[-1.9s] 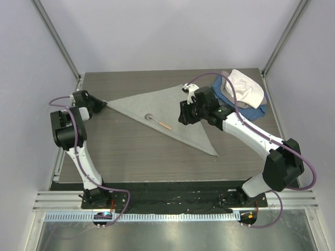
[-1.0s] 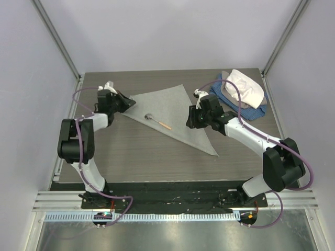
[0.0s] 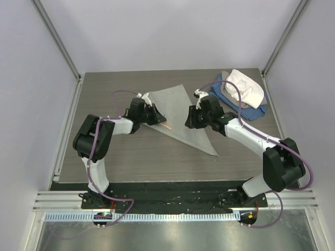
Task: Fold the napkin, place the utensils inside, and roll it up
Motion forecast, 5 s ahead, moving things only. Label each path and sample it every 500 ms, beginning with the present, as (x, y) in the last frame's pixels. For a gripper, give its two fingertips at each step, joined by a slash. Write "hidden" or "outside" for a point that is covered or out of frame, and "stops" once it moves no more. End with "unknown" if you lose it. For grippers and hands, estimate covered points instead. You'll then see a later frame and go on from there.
robot's left gripper: (166, 119)/(166, 119) (172, 125)/(172, 125) (171, 126)/(171, 126) (171, 127)/(171, 127) (171, 129)/(171, 129) (171, 129)/(171, 129) (170, 129)/(177, 129) (153, 114)/(167, 113) (116, 107)/(131, 103) stops
robot's right gripper: (186, 124)/(191, 124) (185, 125)/(191, 124) (185, 125)/(190, 125) (185, 126)/(190, 125) (184, 127)/(189, 126) (184, 127)/(189, 126) (186, 129)/(191, 129) (203, 131)/(209, 132) (213, 152)/(219, 155) (215, 153)/(220, 156) (216, 155)/(217, 155)

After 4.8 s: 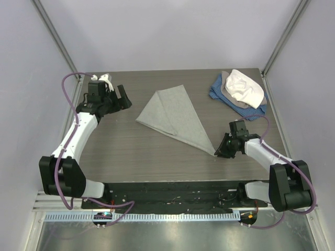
grey cloth napkin: (175, 117) (175, 116) (174, 116) (172, 114) (169, 112) stops
robot's left gripper: (116, 108)/(131, 103) (116, 107)/(131, 103) (115, 108)/(130, 103) (115, 108)/(130, 103) (116, 108)/(130, 104) (115, 108)/(130, 103) (116, 109)/(130, 103) (117, 110)/(131, 104) (125, 115)/(137, 109) (133, 116)/(145, 112) (134, 120)/(146, 117)
robot's right gripper: (216, 154)/(217, 155) (216, 153)/(217, 154) (211, 132)/(212, 132) (187, 122)/(187, 122) (165, 112)/(165, 113) (153, 111)/(153, 111) (146, 113)/(146, 113) (139, 114)/(146, 114) (147, 106)/(155, 106) (170, 128)/(179, 128) (176, 127)/(183, 129)

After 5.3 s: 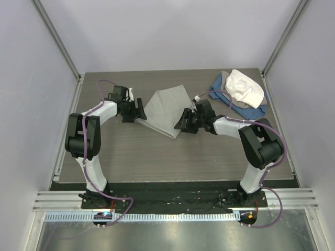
grey cloth napkin: (167, 111) (167, 111) (167, 111) (167, 111) (167, 112) (166, 112) (166, 112) (166, 112) (165, 112) (163, 115) (160, 121)
robot's left gripper: (135, 121)/(146, 118) (136, 120)/(145, 118) (139, 121)/(142, 120) (141, 121)/(141, 121) (143, 122)/(143, 122) (143, 123)/(143, 123) (143, 123)/(143, 123) (142, 122)/(142, 122) (143, 122)/(143, 122) (131, 125)/(141, 119) (124, 132)/(136, 125)
robot's right gripper: (175, 128)/(182, 130) (174, 128)/(180, 130) (174, 129)/(180, 131) (176, 129)/(183, 130) (160, 125)/(169, 119) (148, 132)/(156, 124) (146, 130)/(153, 122) (157, 129)/(163, 122) (161, 129)/(161, 128) (155, 132)/(155, 132) (154, 140)/(154, 139)

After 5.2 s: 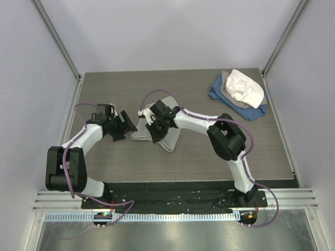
grey cloth napkin: (160, 123) (161, 123) (161, 123) (161, 123) (162, 122) (162, 122) (161, 123) (158, 128) (158, 130) stops
robot's left gripper: (126, 137)/(137, 129) (130, 138)/(140, 131) (135, 138)/(140, 133) (138, 135)/(139, 135) (139, 135)/(139, 135) (138, 136)/(138, 136) (138, 136)/(138, 136) (125, 133)/(134, 125) (122, 141)/(132, 134) (133, 144)/(142, 139) (142, 146)/(151, 140)
robot's right gripper: (155, 141)/(155, 141) (156, 142)/(156, 141) (156, 141)/(156, 141) (156, 141)/(156, 140) (150, 142)/(157, 132) (149, 144)/(154, 133) (153, 142)/(154, 140) (149, 148)/(149, 148) (154, 147)/(154, 147) stops

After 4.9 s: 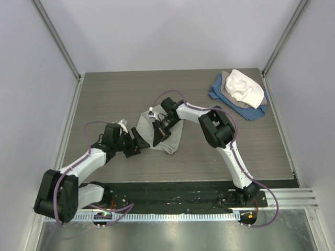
robot's left gripper: (140, 151)/(149, 145) (138, 138)/(146, 132) (129, 139)/(140, 134) (129, 142)/(139, 137) (133, 139)/(138, 137) (137, 138)/(137, 138) (136, 139)/(136, 139) (135, 141)/(135, 140) (135, 141)/(135, 141) stops
robot's right gripper: (154, 147)/(154, 147) (154, 147)/(154, 147) (154, 146)/(154, 146) (154, 146)/(154, 146) (154, 146)/(154, 146) (154, 145)/(154, 145) (156, 138)/(162, 135) (162, 152)/(169, 140) (164, 154)/(170, 143) (169, 151)/(169, 151) (168, 150)/(168, 150)

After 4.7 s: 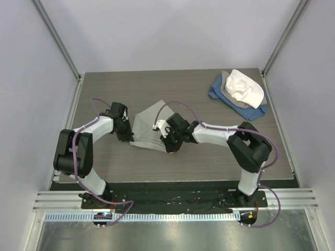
grey cloth napkin: (154, 128) (154, 128) (155, 128) (155, 128) (155, 128) (155, 128) (155, 128) (155, 134) (155, 137) (156, 137) (158, 136)
robot's left gripper: (133, 141)/(133, 141) (133, 141)/(133, 141) (134, 141)/(134, 141) (134, 141)/(134, 141) (134, 141)/(134, 141) (135, 141)/(135, 141) (134, 140)/(136, 139) (122, 139)/(135, 134) (127, 147)/(137, 141) (130, 147)/(135, 143) (135, 144)/(135, 144)
robot's right gripper: (168, 150)/(168, 150) (168, 151)/(168, 150) (163, 135)/(170, 126) (151, 150)/(154, 141) (149, 149)/(152, 140) (147, 145)/(151, 135) (148, 144)/(149, 142) (148, 147)/(149, 146) (148, 153)/(148, 152) (148, 153)/(148, 152) (148, 149)/(151, 148)

